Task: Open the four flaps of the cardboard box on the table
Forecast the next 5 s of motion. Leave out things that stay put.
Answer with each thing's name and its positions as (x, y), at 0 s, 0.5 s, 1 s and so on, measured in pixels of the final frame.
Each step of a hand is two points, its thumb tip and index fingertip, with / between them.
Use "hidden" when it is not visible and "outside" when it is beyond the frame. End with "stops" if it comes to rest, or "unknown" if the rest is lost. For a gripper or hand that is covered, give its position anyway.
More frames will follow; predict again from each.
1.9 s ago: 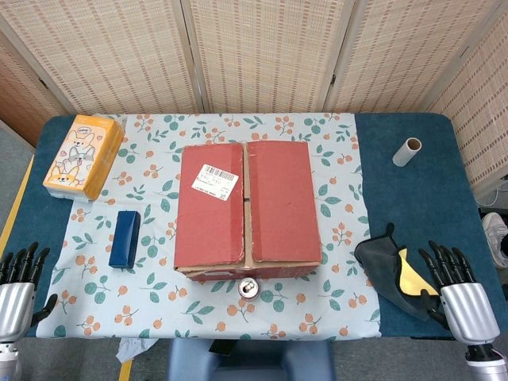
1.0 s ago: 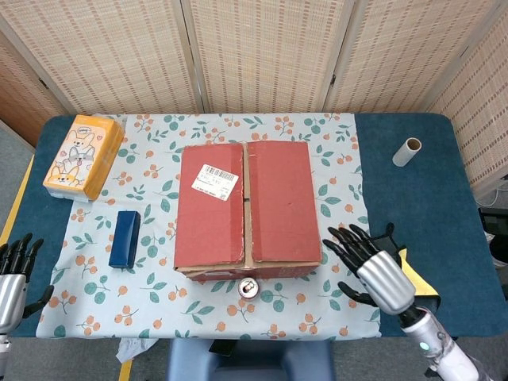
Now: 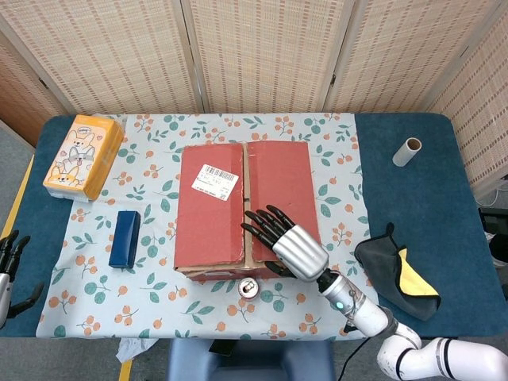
red cardboard box: (247, 211) (247, 211) (247, 209) (262, 209) (263, 210) (258, 210) stops
left hand: (42, 283)/(29, 237) (40, 283)/(30, 238) (40, 283)/(29, 239) (49, 287)/(41, 243) (72, 288)/(76, 248) (123, 289)/(139, 252) (155, 288)/(175, 249) (180, 286)/(204, 247) (199, 278)/(225, 243) (211, 269)/(235, 236) (214, 265)/(237, 233)
right hand: (266, 263)/(242, 225) (261, 260)/(232, 215) (264, 248)/(241, 208) (354, 258)/(353, 212) (414, 272)/(428, 226) (425, 273)/(444, 233) (425, 269)/(447, 231) (432, 271)/(459, 230) (435, 270)/(464, 229) (431, 271)/(457, 230) (429, 272)/(453, 230)

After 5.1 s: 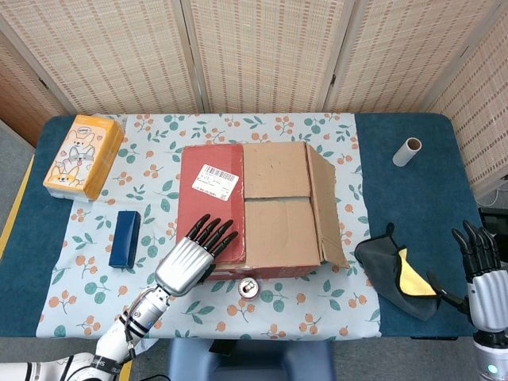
red cardboard box: (256, 210) (256, 210) (256, 210) (256, 210) (256, 209) (257, 209) (250, 206) (230, 207) (244, 210) stops
left hand: (214, 265)/(237, 233) (217, 266)/(239, 237) (219, 264)/(241, 231) (216, 260)/(239, 222) (207, 255)/(229, 214) (192, 244)/(209, 208) (176, 237)/(192, 201) (124, 233)/(129, 192) (81, 261)/(78, 217) (65, 277)/(57, 232) (56, 279)/(43, 234)
right hand: (429, 272)/(453, 230) (428, 273)/(452, 230) (428, 273)/(452, 231) (428, 274)/(452, 232) (429, 275)/(452, 233) (426, 276)/(449, 233) (426, 276)/(449, 234) (425, 279)/(446, 236) (393, 265)/(401, 216) (339, 227)/(332, 179) (299, 204)/(286, 160)

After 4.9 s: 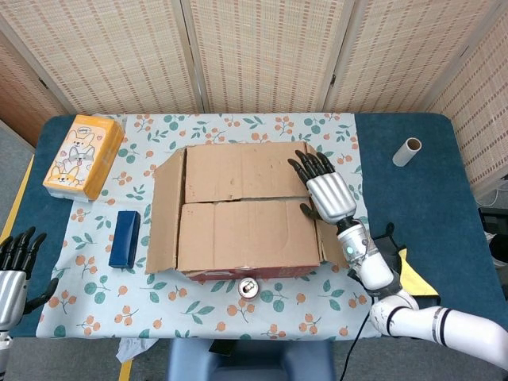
red cardboard box: (245, 211) (245, 211) (245, 211) (245, 204) (245, 196) (245, 203) (245, 210) stops
left hand: (56, 279)/(44, 234) (53, 278)/(40, 233) (51, 277)/(37, 232) (44, 274)/(28, 229) (36, 269)/(18, 224) (34, 265)/(16, 221) (34, 263)/(17, 220) (34, 263)/(17, 218) (35, 263)/(18, 219) (38, 263)/(21, 218) (43, 266)/(29, 221)
right hand: (302, 206)/(289, 160) (287, 195)/(274, 159) (264, 194)/(271, 136) (281, 147)/(281, 93) (296, 118)/(298, 66) (291, 147)/(288, 96) (286, 184)/(282, 136) (285, 200)/(282, 156) (280, 209)/(275, 164) (278, 221)/(269, 167) (275, 274)/(256, 207)

